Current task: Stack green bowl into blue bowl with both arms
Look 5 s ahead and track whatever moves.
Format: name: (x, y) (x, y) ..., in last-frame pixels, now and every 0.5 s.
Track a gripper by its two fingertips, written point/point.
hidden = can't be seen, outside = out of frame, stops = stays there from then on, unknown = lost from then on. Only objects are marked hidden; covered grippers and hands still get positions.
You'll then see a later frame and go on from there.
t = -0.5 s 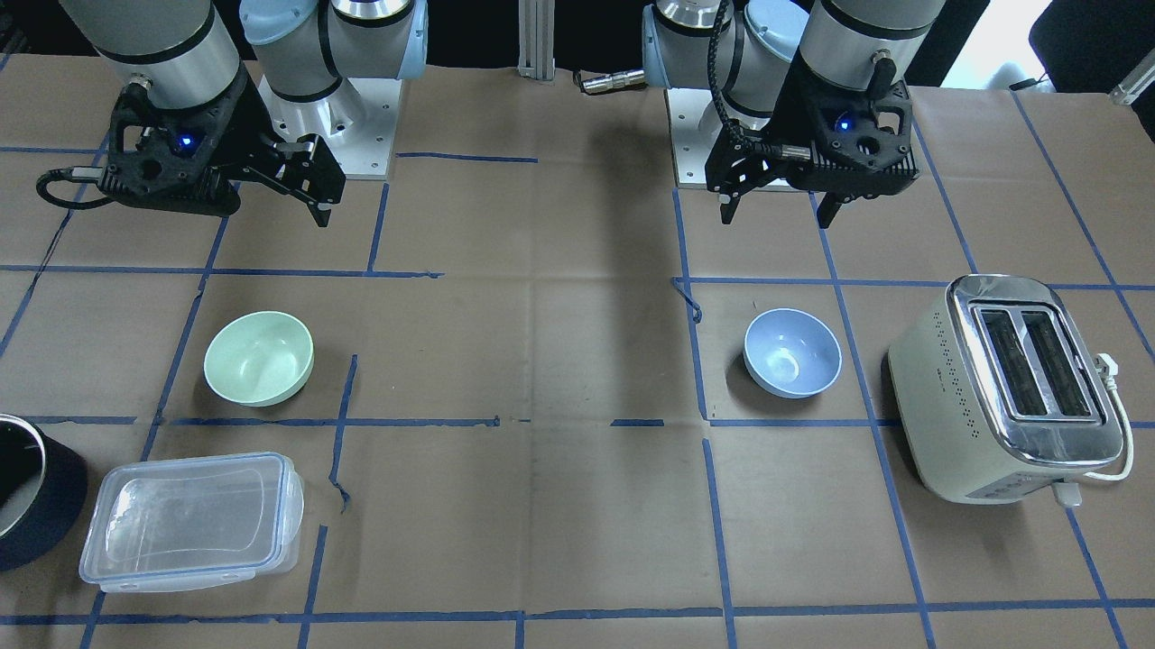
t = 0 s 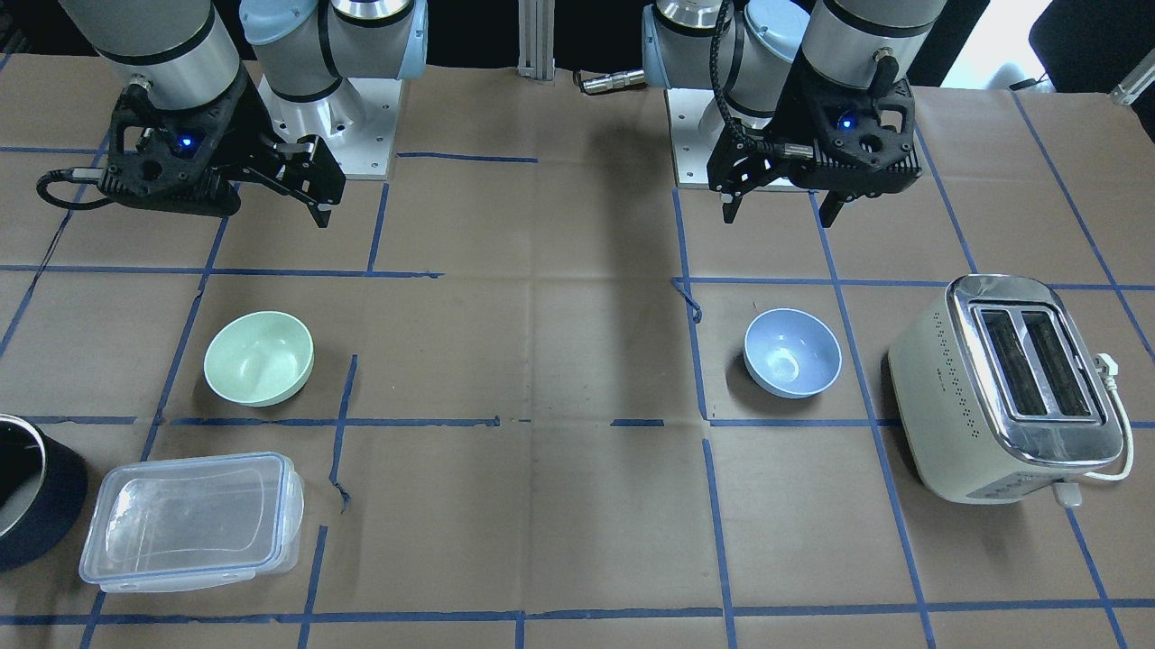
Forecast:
green bowl: (258, 357) (258, 357) (258, 357) (258, 357) (258, 357) (255, 355) (249, 352) (243, 349) (220, 323) (191, 289) (194, 283)
blue bowl: (792, 352) (792, 352) (792, 352) (792, 352) (792, 352) (768, 359) (721, 374) (673, 389) (616, 399) (555, 407) (534, 409)
robot's left gripper: (818, 222)/(730, 218) (820, 224)/(733, 221) (830, 251)/(750, 249) (808, 307)/(741, 302) (787, 333)/(729, 327) (770, 340)/(724, 334) (747, 348)/(743, 347) (654, 369)/(651, 368) (530, 384)/(527, 383) (506, 382)/(497, 378) (562, 353)/(514, 335)
robot's right gripper: (325, 222)/(235, 213) (301, 229)/(213, 220) (213, 246)/(128, 243) (190, 277)/(112, 276) (225, 324)/(155, 324) (244, 336)/(184, 336) (230, 340)/(208, 339) (204, 345)/(201, 345) (163, 320)/(159, 320) (124, 280)/(121, 280) (139, 284)/(135, 284)

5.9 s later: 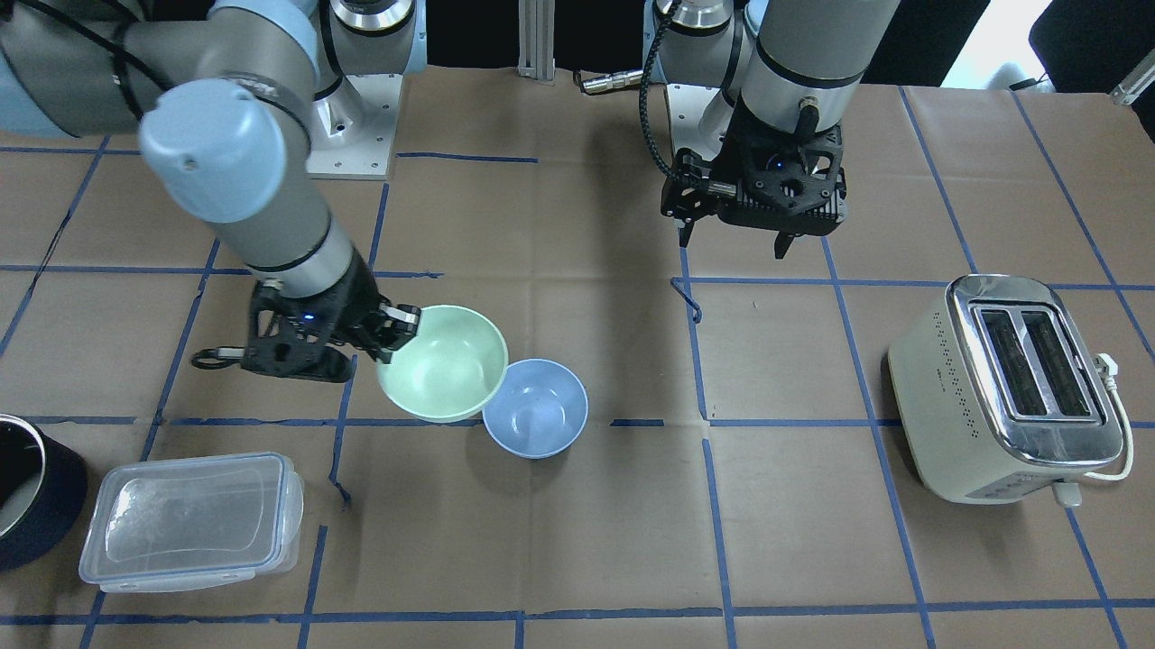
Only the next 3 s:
green bowl: (442, 362) (488, 374) (534, 387) (536, 404) stops
robot's left gripper: (769, 253)/(682, 242) (792, 242)/(705, 233) stops
robot's right gripper: (383, 354)/(380, 353) (482, 374)/(479, 374) (488, 380)/(485, 380) (490, 392)/(483, 391) (503, 398)/(446, 391) (433, 341)/(353, 333) (337, 252)/(247, 244)

